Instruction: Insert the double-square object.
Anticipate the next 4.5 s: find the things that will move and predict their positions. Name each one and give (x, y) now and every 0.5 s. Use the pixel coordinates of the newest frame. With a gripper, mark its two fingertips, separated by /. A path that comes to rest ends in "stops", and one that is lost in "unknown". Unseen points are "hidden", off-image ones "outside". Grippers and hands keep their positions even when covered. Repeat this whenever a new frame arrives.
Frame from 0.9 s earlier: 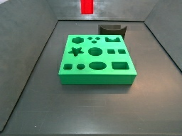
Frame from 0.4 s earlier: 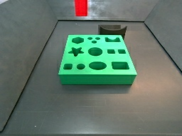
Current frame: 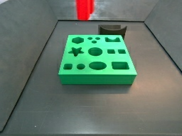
red double-square peg: (85, 8) (97, 12) (107, 16) (113, 22) (116, 27) (117, 31) (118, 35) (120, 39) (119, 44) (118, 47)
gripper: outside outside (116, 5)/(104, 4) (124, 14)/(114, 12) (123, 25)/(116, 22) (121, 33)/(117, 28) (123, 36)/(121, 31) (126, 37)/(123, 32) (125, 44)/(123, 39) (123, 48)/(121, 42)

